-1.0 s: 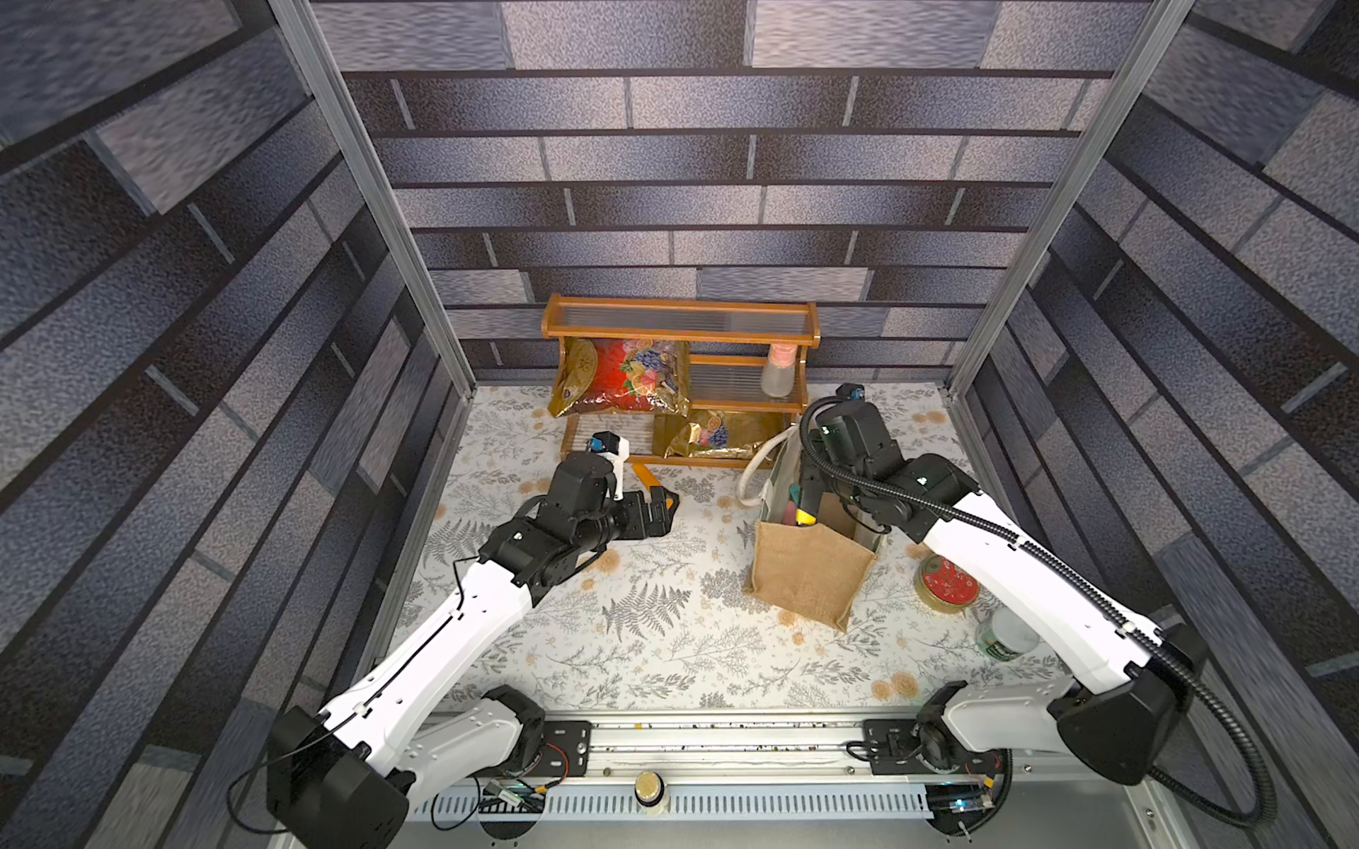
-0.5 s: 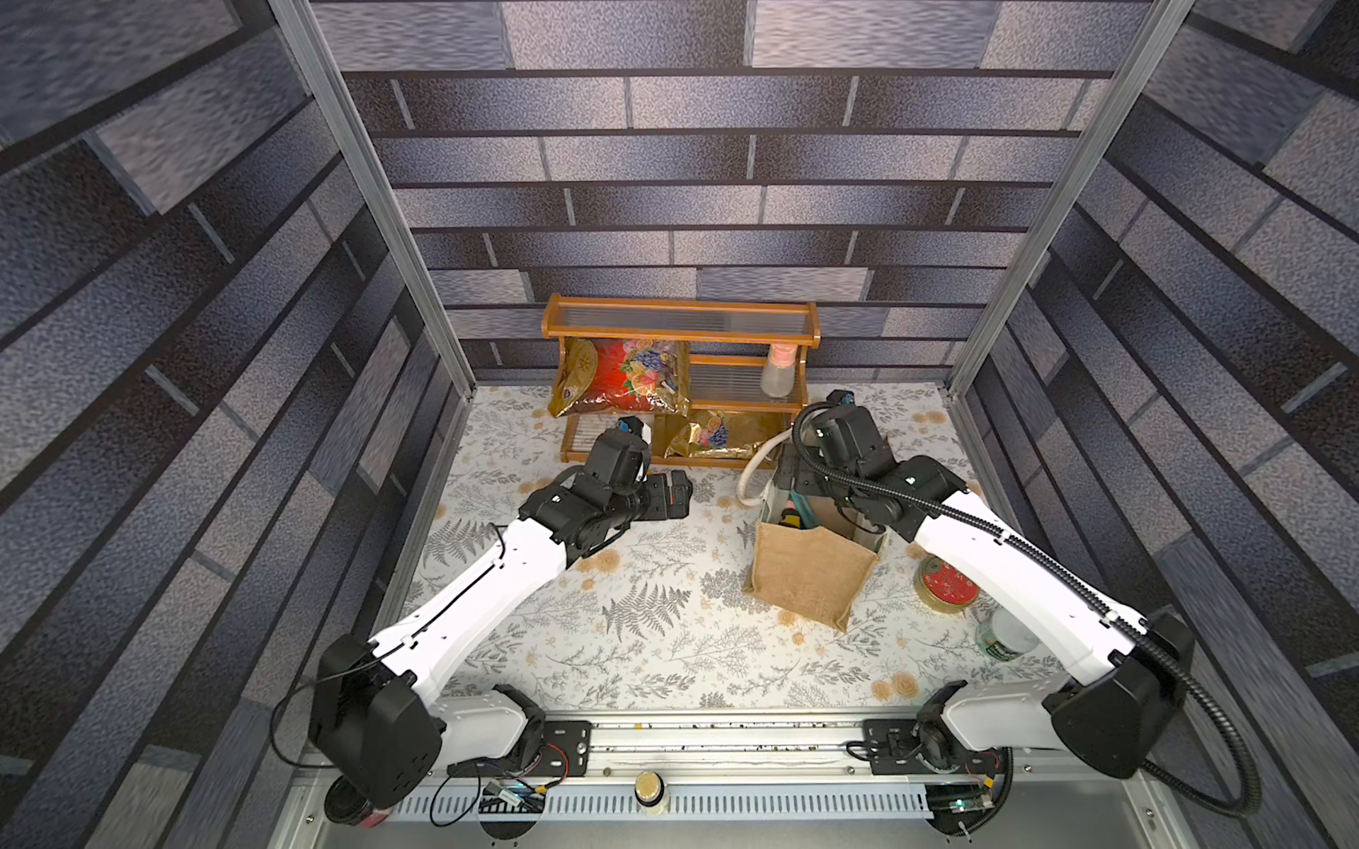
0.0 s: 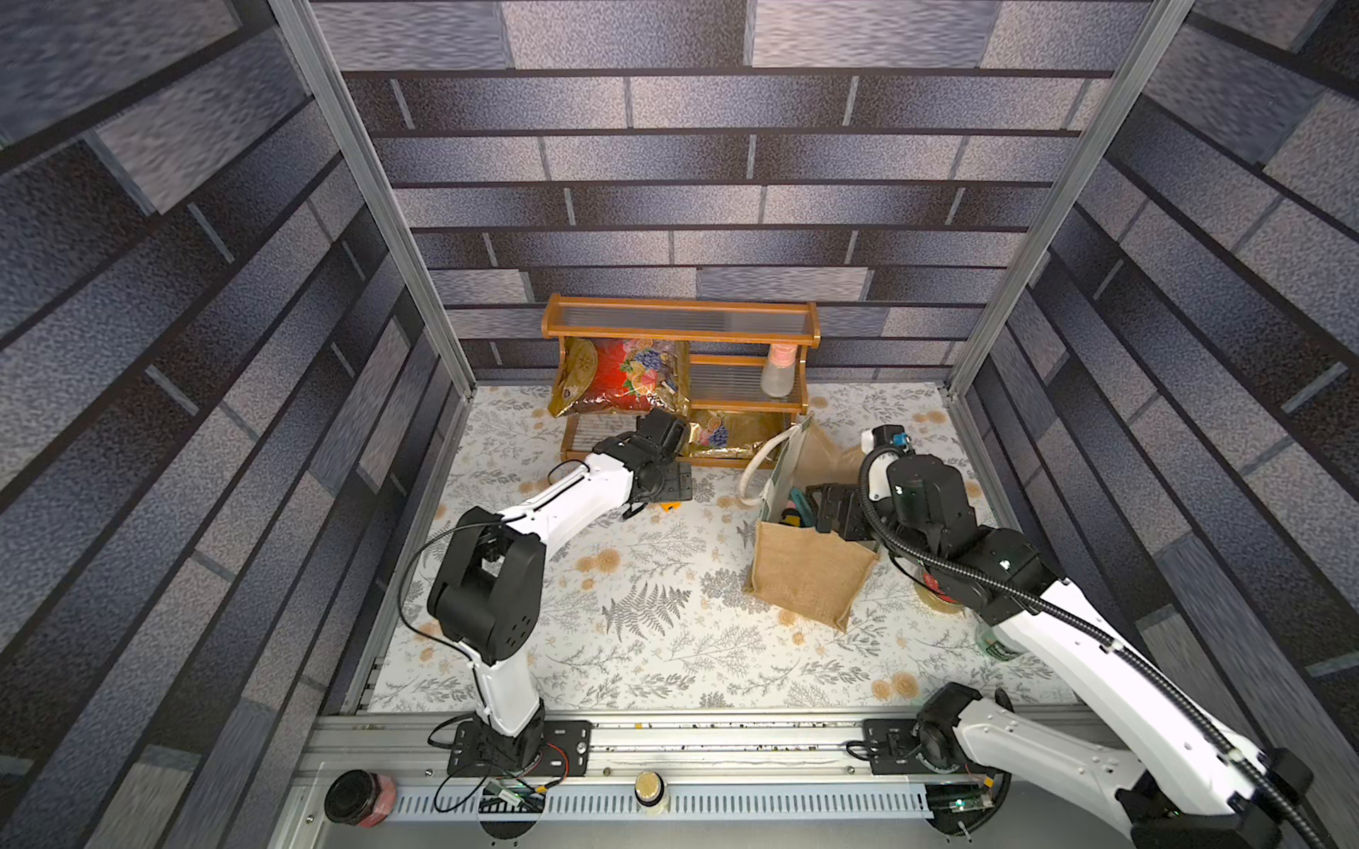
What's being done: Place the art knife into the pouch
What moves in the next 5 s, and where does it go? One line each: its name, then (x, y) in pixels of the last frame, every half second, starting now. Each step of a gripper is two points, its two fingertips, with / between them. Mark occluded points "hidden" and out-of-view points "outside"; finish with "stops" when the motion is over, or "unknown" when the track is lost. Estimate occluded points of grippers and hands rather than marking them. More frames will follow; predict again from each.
orange art knife: (654, 486) (654, 489) (654, 492) (654, 496) (653, 502) (652, 508) (663, 509) hidden (803, 420) (830, 473) (806, 516)
left gripper: (690, 471)/(688, 499) (687, 476)/(682, 502) (682, 482)/(676, 505) (679, 488)/(670, 509) (675, 496)/(667, 515) (672, 504)/(663, 521) (694, 496)/(687, 514) (742, 467)/(735, 485) (802, 447)/(793, 462) (834, 475)/(825, 494) (823, 472)/(807, 500)
right gripper: (809, 490)/(811, 526) (822, 501)/(828, 542) (832, 508)/(838, 550) (838, 515)/(845, 557) (835, 518)/(844, 559) (833, 521)/(843, 562) (832, 522)/(843, 562) (839, 522)/(848, 564) (862, 524)/(866, 569) (875, 530)/(876, 574) (877, 527)/(873, 569)

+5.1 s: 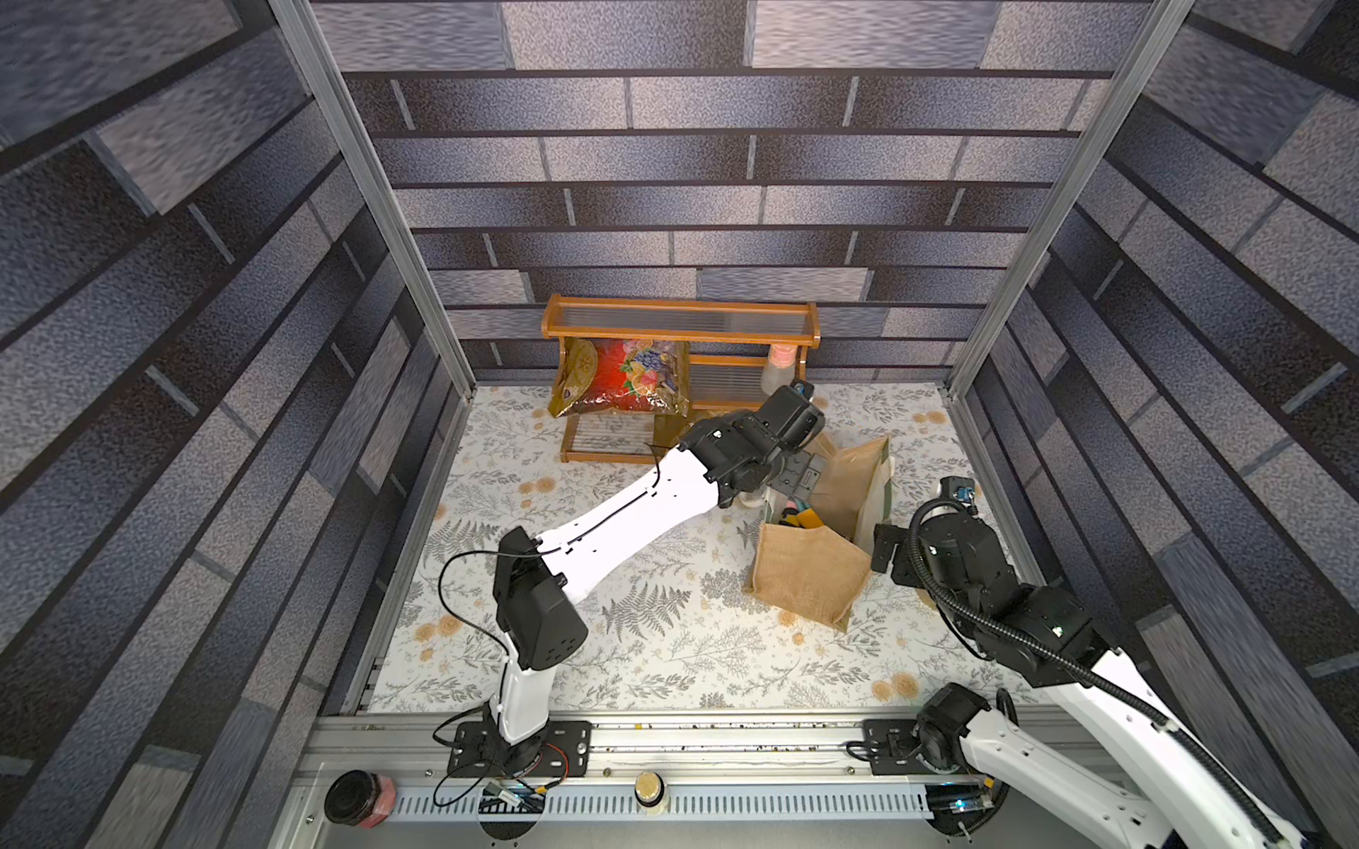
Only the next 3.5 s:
left gripper: (822, 471)/(805, 501) (752, 461)/(739, 495) (628, 468)/(631, 503) (551, 488)/(564, 522) (530, 501)/(544, 531) (548, 494)/(560, 525) (560, 489)/(569, 522) (561, 488)/(569, 522)
right gripper: (877, 526)/(873, 569) (890, 486)/(888, 535) (920, 472)/(908, 512) (934, 476)/(918, 509) (926, 488)/(911, 517) (892, 496)/(888, 527) (877, 501)/(881, 533) (879, 503)/(883, 535)

